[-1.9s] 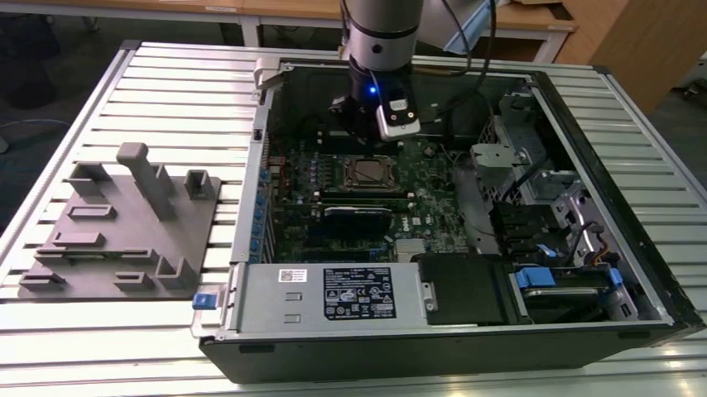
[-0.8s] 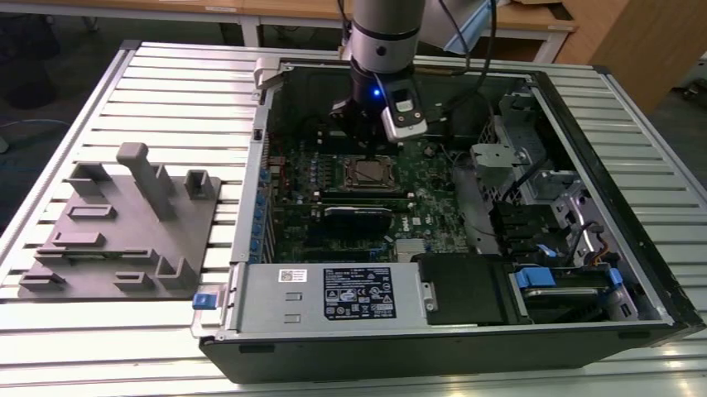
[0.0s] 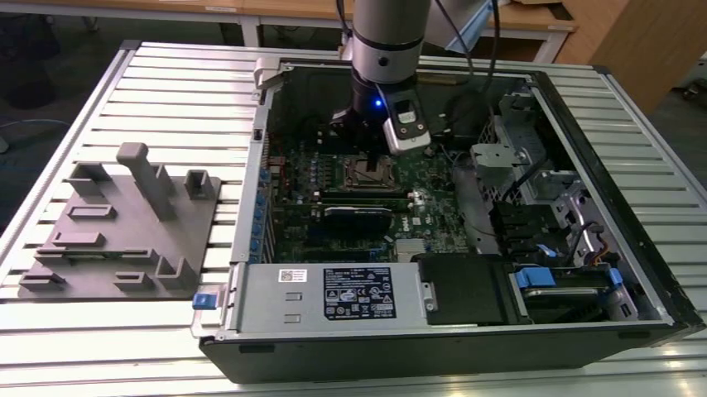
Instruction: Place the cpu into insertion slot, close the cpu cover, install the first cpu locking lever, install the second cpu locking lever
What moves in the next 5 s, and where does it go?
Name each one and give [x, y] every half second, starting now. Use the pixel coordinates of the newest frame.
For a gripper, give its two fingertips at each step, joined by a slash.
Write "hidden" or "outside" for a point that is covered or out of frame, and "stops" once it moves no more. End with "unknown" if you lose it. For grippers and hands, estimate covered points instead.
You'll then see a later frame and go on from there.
gripper: [372, 174]/[372, 174] [373, 178]/[373, 178] [373, 181]/[373, 181] [371, 184]/[371, 184] [369, 188]/[369, 188] [369, 188]/[369, 188] [367, 189]/[367, 189] [363, 192]/[363, 192] [361, 194]/[361, 194] [356, 194]/[355, 194] [351, 196]/[351, 196]

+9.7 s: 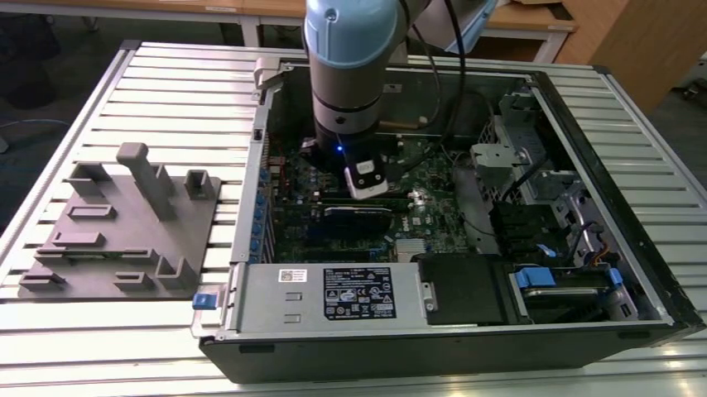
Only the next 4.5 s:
gripper: [345, 191]/[345, 191] [344, 191]/[344, 191] [343, 192]/[343, 192] [343, 191]/[343, 191] [343, 187]/[343, 187] [343, 180]/[343, 180] [344, 182]/[344, 182] [345, 183]/[345, 183] [351, 182]/[351, 182] [355, 179]/[355, 179]

